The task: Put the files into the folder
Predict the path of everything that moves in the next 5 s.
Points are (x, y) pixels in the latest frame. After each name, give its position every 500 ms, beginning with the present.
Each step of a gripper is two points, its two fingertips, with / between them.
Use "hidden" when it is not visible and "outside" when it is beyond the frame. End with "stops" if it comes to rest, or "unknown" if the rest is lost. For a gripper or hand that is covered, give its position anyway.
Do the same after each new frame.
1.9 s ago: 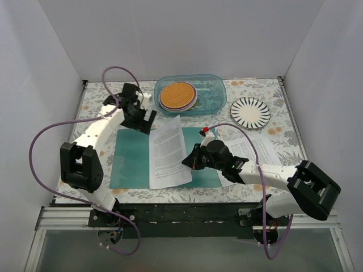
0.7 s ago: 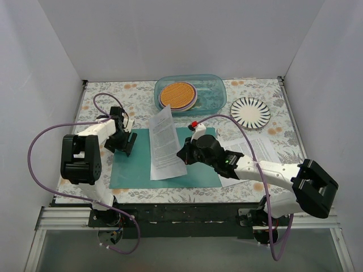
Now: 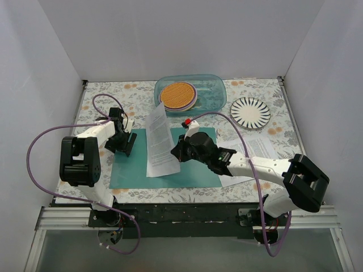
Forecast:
printed paper sheet: (161, 143) (158, 148) (156, 150) (154, 149) (153, 148) (152, 148) (152, 149) (150, 151) (148, 151) (146, 154) (144, 159)
robot's left gripper: (115, 152)/(128, 156) (115, 152)/(128, 156) (117, 155)/(130, 158) (118, 157)/(130, 160) (105, 147)/(121, 152) (95, 153)/(109, 158) (98, 154)/(111, 159) (100, 155)/(113, 159) (104, 155)/(117, 160) (105, 156)/(118, 160) (108, 158)/(120, 162)
robot's right gripper: (171, 151)/(171, 151) (169, 157)/(169, 157) (171, 158)/(171, 158) (166, 154)/(166, 154) (166, 155)/(166, 155) (166, 155)/(166, 155) (165, 158)/(165, 158) (165, 158)/(165, 158) (162, 157)/(162, 157) (160, 161)/(160, 161) (160, 165)/(160, 165)

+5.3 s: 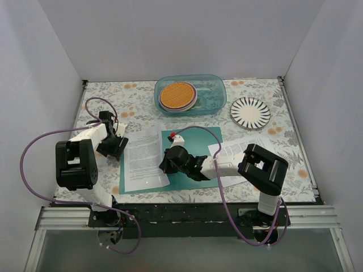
printed paper sheet: (144, 159) (142, 160) (144, 161) (145, 162) (142, 162) (143, 163) (144, 165) (146, 166) (149, 167) (147, 165) (144, 158)
robot's left gripper: (107, 156)/(119, 160) (107, 159)/(119, 163) (107, 162)/(119, 166) (108, 162)/(120, 166) (109, 164)/(121, 168) (109, 159)/(121, 162) (107, 169)/(119, 172) (111, 159)/(122, 162) (134, 153)/(144, 157) (136, 166)/(146, 171) (131, 156)/(141, 162)
robot's right gripper: (160, 166)/(160, 166) (161, 166)/(161, 166) (163, 169)/(163, 169) (163, 171)/(163, 171) (160, 169)/(160, 169) (161, 171)/(161, 171) (163, 172)/(163, 172) (157, 172)/(168, 173) (166, 169)/(180, 168) (191, 161)/(196, 161) (195, 146)/(197, 146)

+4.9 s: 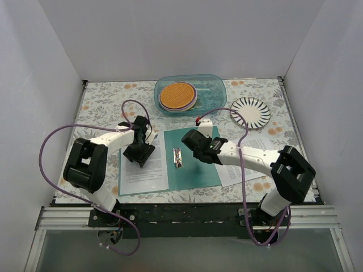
printed paper sheet: (143, 162) (144, 150) stops
robot's left gripper: (132, 161)/(141, 166) (132, 146)/(141, 152) (147, 129)/(158, 134) (173, 157)/(174, 157) stops
robot's right gripper: (199, 150)/(202, 150) (195, 145)/(195, 145) (196, 150)/(196, 150) (196, 150)/(196, 150) (196, 150)/(196, 150) (195, 150)/(195, 150) (195, 150)/(195, 150) (195, 150)/(195, 150) (195, 150)/(195, 150) (182, 155)/(182, 155) (182, 157)/(182, 157)

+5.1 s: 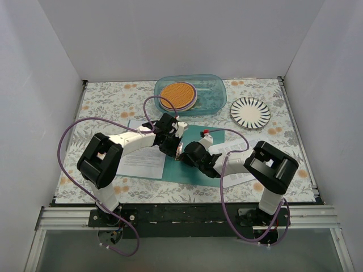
printed paper sheet: (143, 149) (143, 148) (141, 147) (140, 148) (135, 152) stops
teal folder with metal clip: (170, 153) (170, 153) (168, 152) (166, 152) (161, 161) stops
robot's left gripper: (175, 156)/(176, 157) (175, 156)/(176, 157) (174, 156)/(175, 156) (176, 153)/(177, 153) (166, 125)/(167, 126) (154, 169)/(155, 169) (159, 167)/(160, 167) (160, 167)/(161, 168) (161, 168)/(162, 169) (171, 150)/(172, 150) (154, 148)/(155, 149)
robot's right gripper: (182, 157)/(182, 157) (182, 158)/(182, 158) (179, 156)/(179, 156) (176, 157)/(176, 157) (169, 166)/(169, 166) stops

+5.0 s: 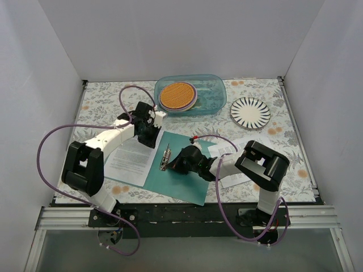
teal folder with metal clip: (161, 163) (162, 158) (164, 154) stops
robot's left gripper: (154, 147)/(155, 147) (147, 161)/(148, 162) (146, 157)/(147, 158) (149, 122)/(151, 122) (188, 132)/(194, 136) (214, 148)/(218, 151) (218, 142)/(221, 145) (216, 145)/(218, 147) stops
robot's right gripper: (170, 168)/(170, 168) (172, 159)/(172, 159) (178, 155)/(178, 155) (194, 156)/(206, 157) (229, 170)/(244, 177) (234, 178)/(247, 188) (231, 174)/(242, 185) (229, 171)/(239, 182) (235, 171)/(246, 182) (235, 171)/(245, 182) (236, 172)/(242, 178)

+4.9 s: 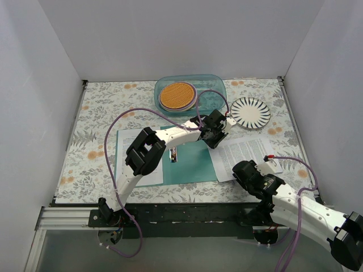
printed paper sheet: (244, 158) (244, 158) (242, 156) (238, 154) (223, 152) (217, 150) (211, 148) (205, 147) (198, 145) (191, 148) (189, 157)
robot's left gripper: (214, 145)/(216, 147) (214, 145)/(215, 147) (212, 145)/(214, 147) (175, 127)/(178, 130) (150, 147)/(154, 149) (157, 146)/(160, 147) stops
robot's right gripper: (236, 172)/(242, 178) (239, 176)/(240, 177) (240, 174)/(240, 174) (236, 169)/(236, 169) (225, 166)/(225, 166) (215, 165)/(215, 165) (215, 164)/(215, 164) (216, 160)/(216, 160) (207, 153)/(207, 153) (204, 157)/(204, 157) (204, 168)/(204, 168)

